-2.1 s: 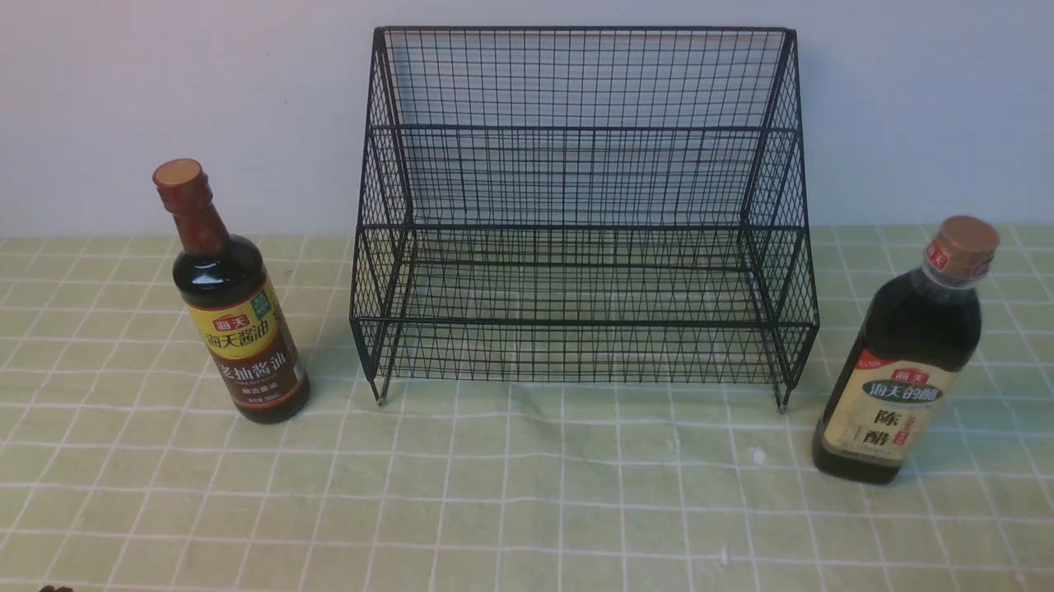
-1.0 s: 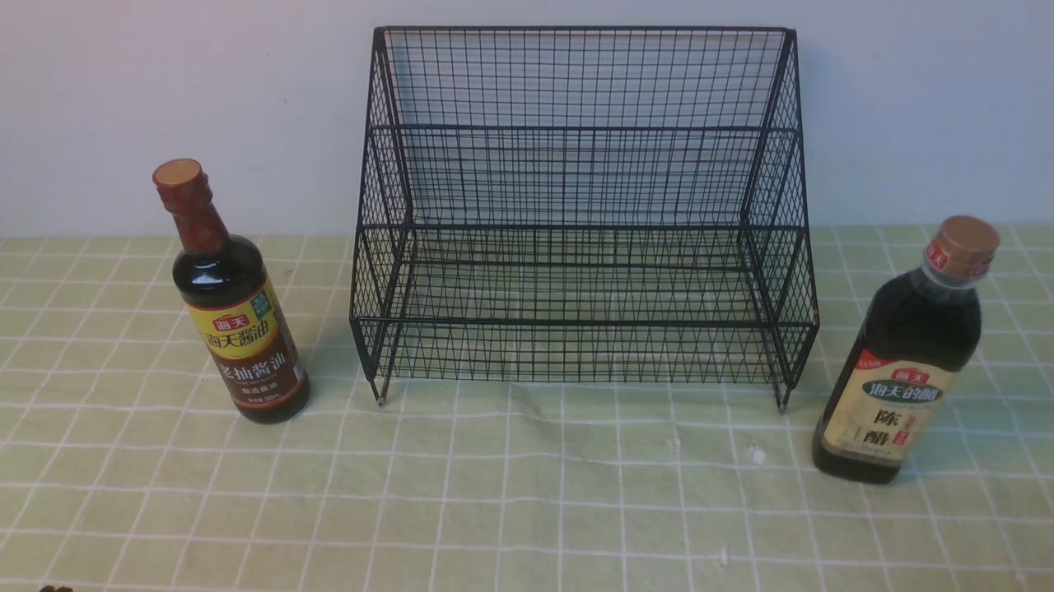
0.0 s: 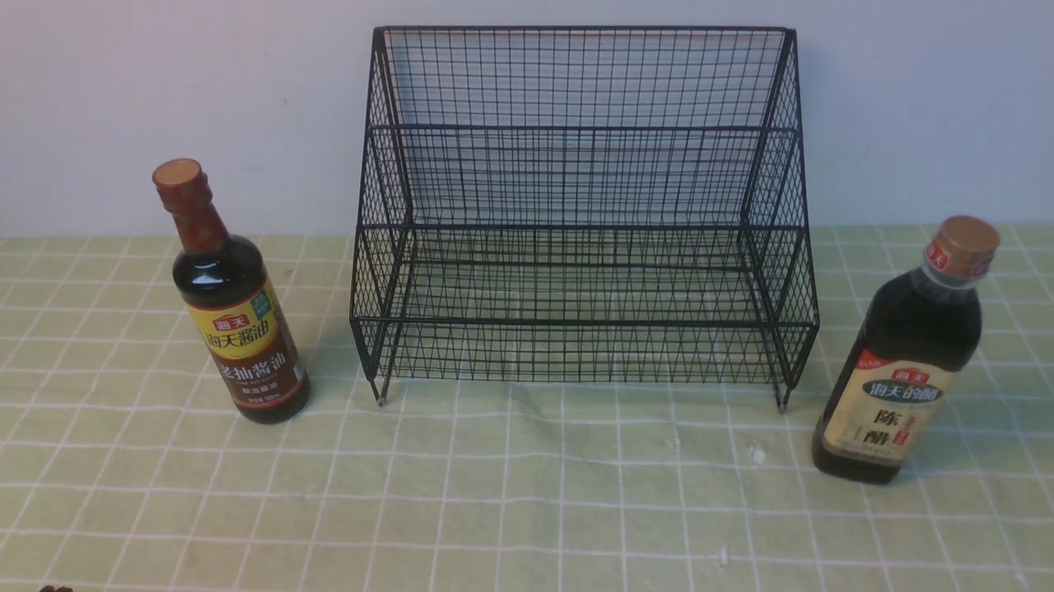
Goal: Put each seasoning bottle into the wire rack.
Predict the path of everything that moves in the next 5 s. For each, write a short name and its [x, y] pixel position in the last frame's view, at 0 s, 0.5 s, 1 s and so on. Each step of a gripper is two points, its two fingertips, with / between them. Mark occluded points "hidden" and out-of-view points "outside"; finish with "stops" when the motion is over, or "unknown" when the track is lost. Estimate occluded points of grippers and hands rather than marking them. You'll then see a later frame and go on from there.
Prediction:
dark vinegar bottle with beige label: [904, 360] [904, 360] [904, 360] [904, 360] [905, 361] [924, 315] [921, 188] [858, 80] [794, 63] [737, 126] [724, 187]
robot's right gripper: outside outside [943, 192]/[1026, 194] [915, 228]/[996, 230] [920, 246]/[978, 246] [930, 247]/[976, 243] outside outside outside outside [709, 64]/[744, 61]

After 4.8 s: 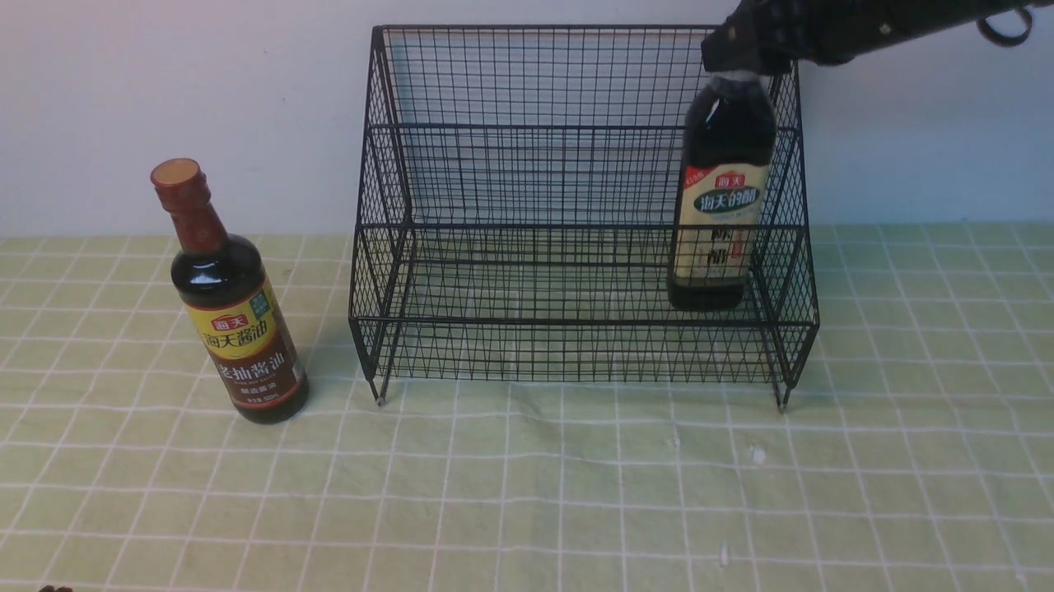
robot's right gripper: [708, 48]/[743, 46] [718, 23]/[768, 20] outside outside outside outside outside stops

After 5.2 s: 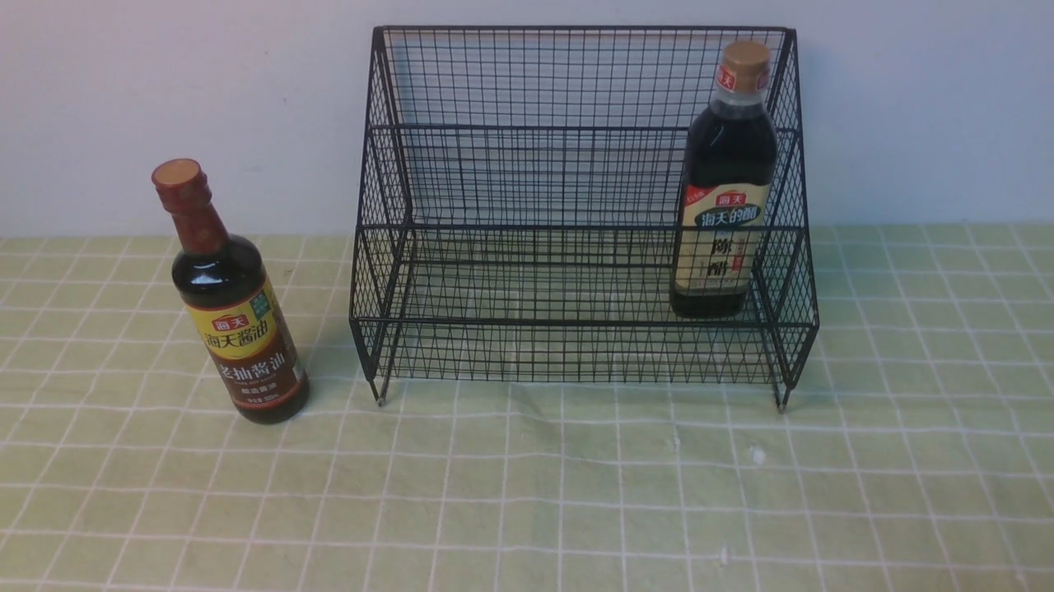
soy sauce bottle with yellow label: [234, 306] [234, 306] [233, 303] [233, 296] [233, 292] [235, 289] [155, 191] [341, 36] [451, 125] [454, 165] [474, 187]
robot's left gripper: outside outside [23, 212]/[115, 220] [168, 153]/[238, 161] [192, 158]/[257, 164] [212, 183]/[249, 187] [106, 9]/[153, 11] outside outside [439, 57]/[473, 60] [481, 73]/[514, 79]

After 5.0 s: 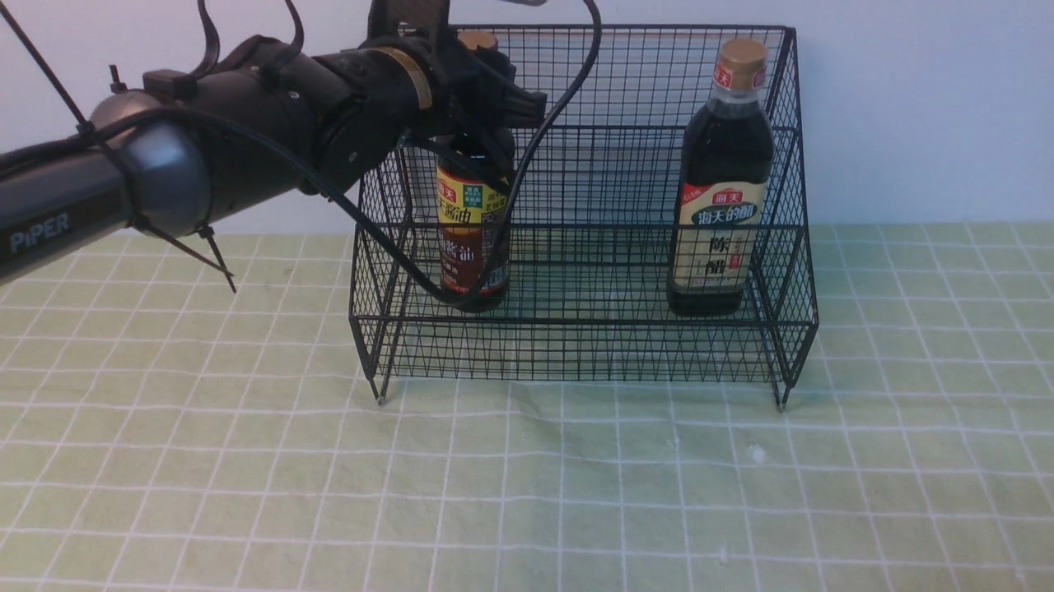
robot's left gripper: [481, 72]/[514, 79] [468, 80]/[502, 86] [388, 17]/[454, 32] outside outside outside [20, 529]/[20, 529] outside stops

